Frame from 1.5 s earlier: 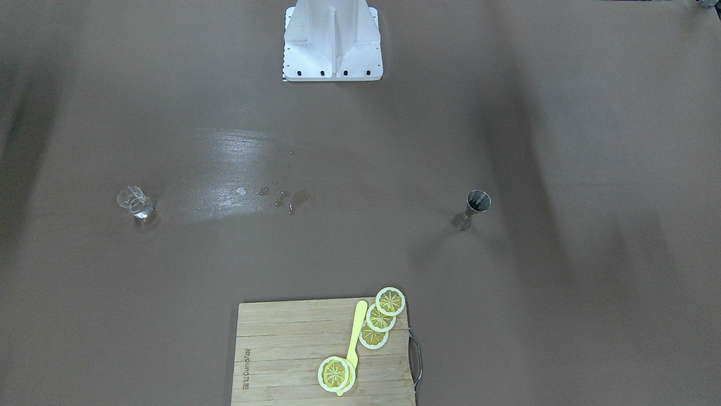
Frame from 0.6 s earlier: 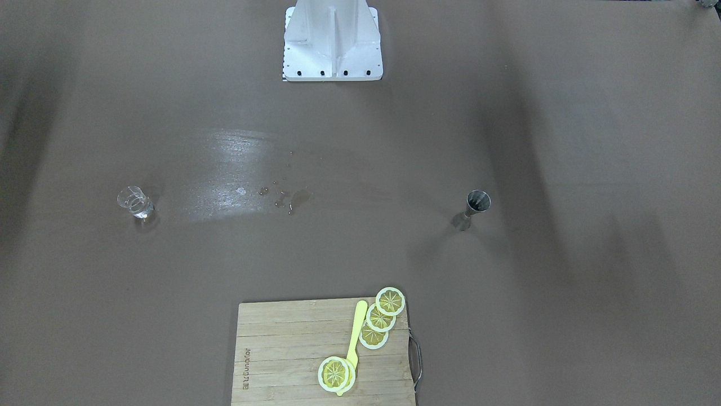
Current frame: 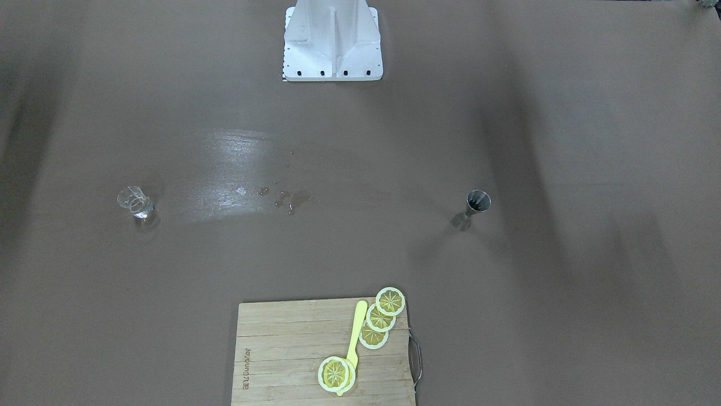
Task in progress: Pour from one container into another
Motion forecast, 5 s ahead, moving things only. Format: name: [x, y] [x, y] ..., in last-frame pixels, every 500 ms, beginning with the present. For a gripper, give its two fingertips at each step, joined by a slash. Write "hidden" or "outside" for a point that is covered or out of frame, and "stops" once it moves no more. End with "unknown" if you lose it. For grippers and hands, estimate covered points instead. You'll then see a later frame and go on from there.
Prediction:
robot's left gripper: outside outside outside outside outside outside/[720, 133] [708, 142]/[670, 148] [651, 142]/[611, 147] [583, 133]/[541, 134] [525, 122]/[481, 122] [485, 124]/[443, 122]
robot's right gripper: outside outside outside outside outside outside outside outside outside outside [4, 147]/outside

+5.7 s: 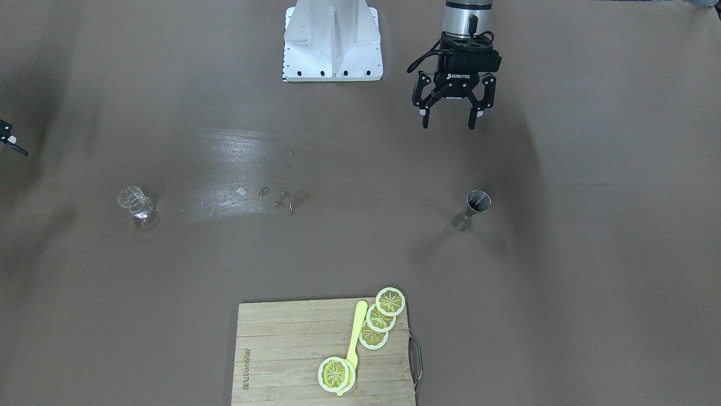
robot's left gripper: [470, 130]/[427, 129] [484, 144]/[441, 147] [489, 156]/[451, 165] [485, 167]/[448, 177] [479, 181]/[443, 190] [484, 193]/[447, 203] [489, 199]/[452, 210] [488, 205]/[452, 216] [486, 209]/[453, 219] [485, 212]/[456, 221] [483, 214]/[459, 222]
robot's right gripper: [25, 155]/outside [61, 172]/[33, 209] [71, 178]/[45, 216] [73, 170]/[51, 209] [75, 164]/[53, 204] [79, 163]/[58, 201] [95, 167]/[76, 205] [112, 173]/[94, 210] [122, 181]/[107, 218] [126, 184]/[113, 221] [130, 185]/[116, 222]

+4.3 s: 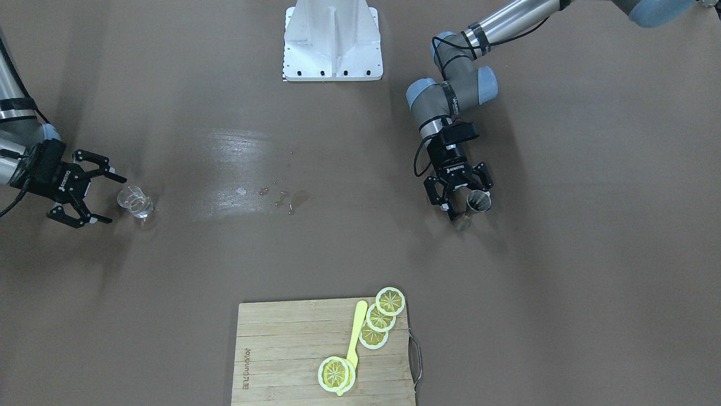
steel double-cone jigger: [471, 210] [472, 210] [473, 210] [474, 209] [475, 206] [453, 202] [414, 195] [374, 189] [352, 183] [333, 178] [321, 171]
robot's left gripper: [486, 211]/[455, 220] [484, 214]/[458, 221] [481, 217]/[464, 222] [481, 221]/[473, 223] [481, 217]/[472, 220] [438, 208]/[427, 209] [389, 199]/[379, 197] [372, 200]/[363, 196] [364, 199]/[355, 194] [337, 194]/[329, 189] [320, 178]/[313, 172]
robot's right gripper: [125, 183]/[111, 220] [128, 185]/[115, 222] [134, 185]/[121, 221] [139, 186]/[127, 221] [142, 189]/[131, 222] [145, 190]/[133, 223] [146, 192]/[135, 222] [147, 195]/[139, 219] stops

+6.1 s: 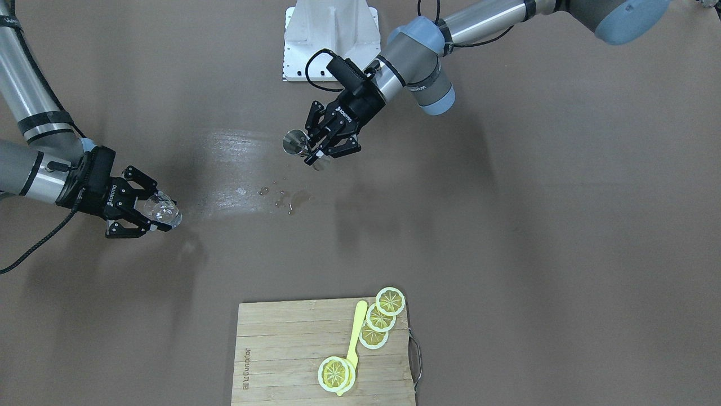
small clear glass cup: [164, 212] [169, 192] [173, 173] [178, 153] [190, 140] [216, 135] [236, 128] [251, 120] [252, 112] [252, 104] [255, 100]
steel double-cone jigger: [305, 150] [303, 142] [300, 134] [298, 127] stops
robot's left gripper: [304, 164]/[299, 157] [296, 156]/[291, 150] [290, 149]/[286, 142] [295, 141]/[291, 135] stops
robot's right gripper: [174, 206]/[169, 227] [189, 202]/[184, 224] [197, 183]/[190, 206] [190, 154]/[182, 176] [200, 141]/[192, 160] [225, 137]/[219, 156] [239, 134]/[234, 153] [257, 126]/[251, 145] [255, 120]/[250, 140] [255, 106]/[251, 125] [257, 100]/[255, 119]

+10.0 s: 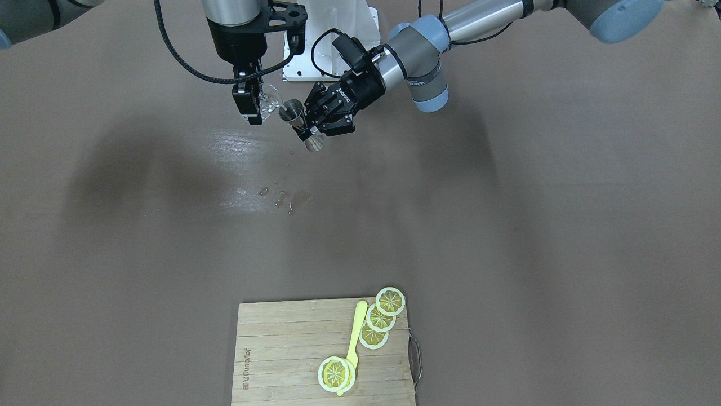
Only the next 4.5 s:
small clear glass cup: [266, 101] [266, 103] [266, 105] [266, 108] [268, 111] [268, 112] [267, 112] [266, 108] [262, 97] [258, 88]
robot's right gripper: [258, 106]/[256, 124] [259, 105]/[257, 123] [260, 107]/[259, 125] [256, 107]/[256, 125] [259, 108]/[259, 126] [262, 112]/[262, 131] [260, 113]/[260, 131] [261, 106]/[261, 125] [261, 97]/[261, 115] [249, 92]/[248, 110]

